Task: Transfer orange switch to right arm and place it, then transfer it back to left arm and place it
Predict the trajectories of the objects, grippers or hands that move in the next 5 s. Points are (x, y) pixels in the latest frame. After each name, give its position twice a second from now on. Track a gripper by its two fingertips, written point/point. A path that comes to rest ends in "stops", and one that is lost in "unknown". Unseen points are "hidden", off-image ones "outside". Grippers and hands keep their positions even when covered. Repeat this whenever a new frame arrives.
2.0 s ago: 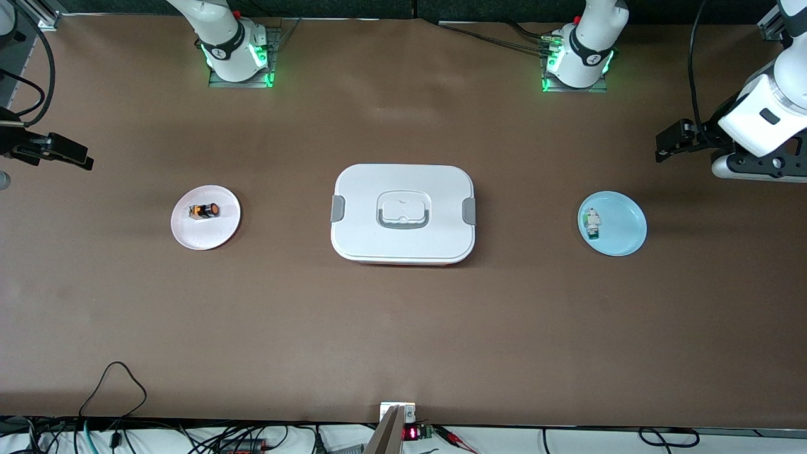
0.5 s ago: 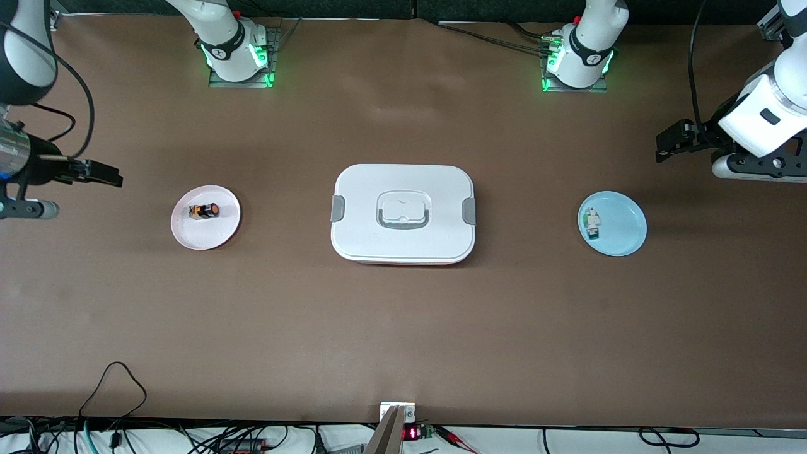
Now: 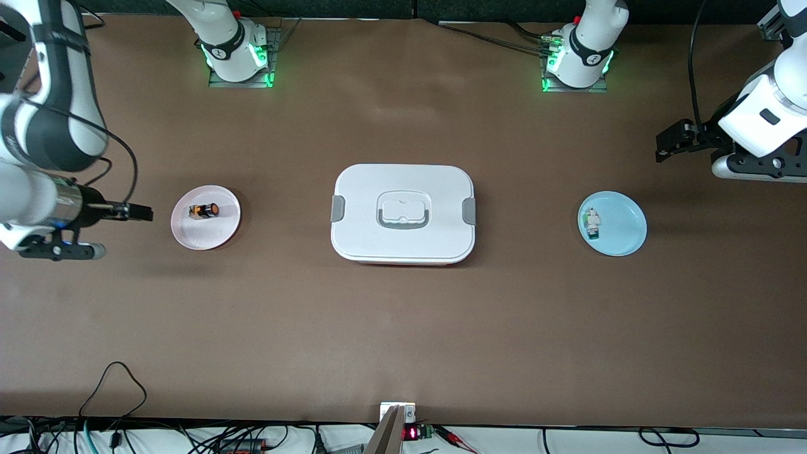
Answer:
robot's right gripper: (108, 213)/(149, 215) (147, 213)/(183, 215) (174, 211)/(207, 211) (177, 211)/(209, 207) (181, 211)/(213, 205) (183, 212)/(213, 208) (187, 212)/(218, 208) (190, 212)/(220, 208) (195, 214)/(217, 209) (193, 218)/(215, 211) (176, 225)/(200, 215)

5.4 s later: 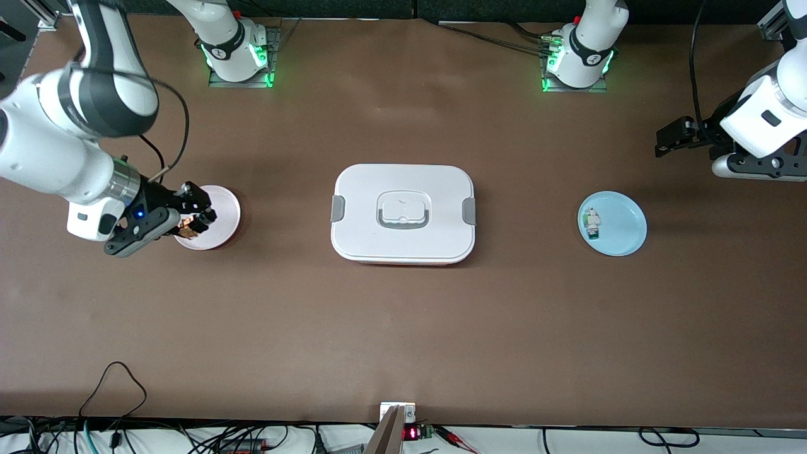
orange and black switch: (195, 223) (220, 216) (249, 206) (278, 188) (328, 187) (362, 183) (384, 178) (406, 173) (413, 172) stops
robot's left gripper: (657, 153)/(707, 155) (640, 145)/(686, 150) (595, 125)/(616, 135) (578, 145)/(581, 151) (494, 150)/(502, 153) (440, 170)/(445, 167) (420, 189)/(424, 184) (403, 194)/(408, 190) (394, 189)/(400, 186) (405, 179)/(408, 178) (405, 180)/(408, 179)
robot's right gripper: (186, 233)/(212, 217) (212, 231)/(234, 204) (248, 225)/(262, 189) (282, 210)/(289, 170) (335, 206)/(337, 165) (392, 198)/(398, 157) (413, 191)/(419, 151) stops

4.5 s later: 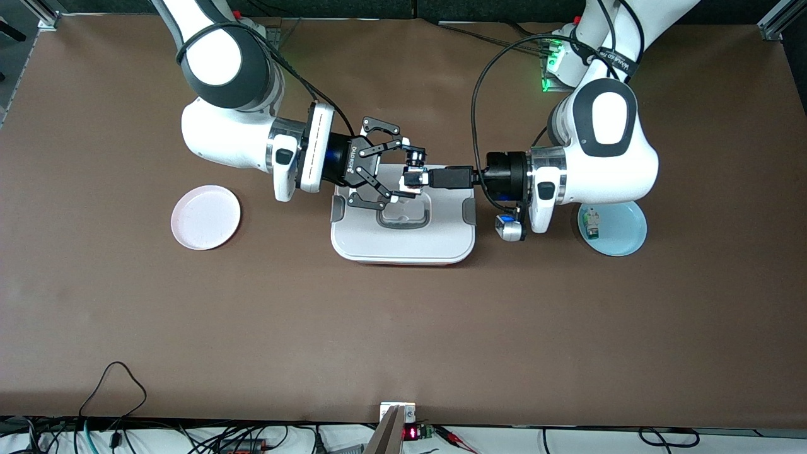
orange and black switch: (414, 173) (414, 173) (414, 173) (422, 172) (460, 164) (526, 158) hidden hidden hidden (619, 226) (618, 228)
robot's left gripper: (404, 179)/(408, 178) (405, 180)/(408, 179) (405, 180)/(408, 180) (412, 179)/(417, 180) (444, 162)/(454, 168) (523, 163)/(531, 174) (568, 170)/(574, 183) (614, 196)/(617, 209) (620, 214)/(622, 226) (611, 222)/(613, 234) (614, 220)/(615, 237)
robot's right gripper: (416, 194)/(424, 154) (416, 195)/(424, 155) (410, 201)/(421, 148) (398, 210)/(410, 157) (320, 244)/(333, 196) (253, 247)/(271, 205) (217, 231)/(243, 207) (181, 213)/(216, 204) (111, 179)/(158, 178) (32, 175)/(81, 185) (33, 169)/(81, 178)

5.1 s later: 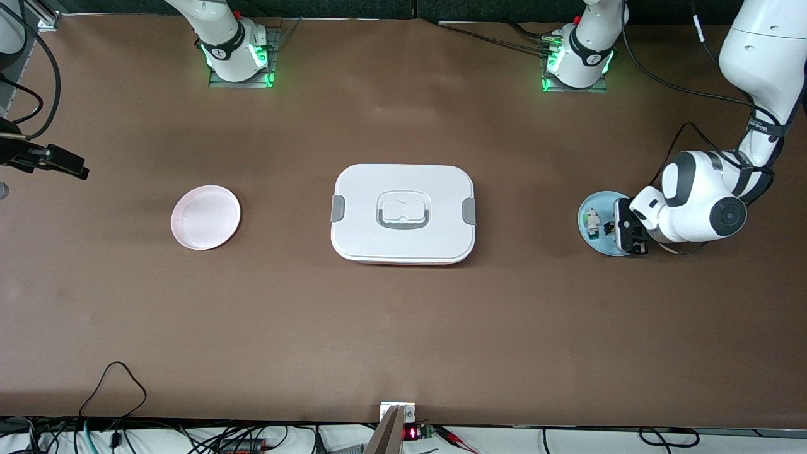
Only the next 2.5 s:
robot's left gripper: (615, 217)/(617, 240) (633, 207)/(644, 240) (645, 199)/(679, 223) (665, 180)/(714, 185) (674, 161)/(728, 160) (675, 157)/(726, 156)

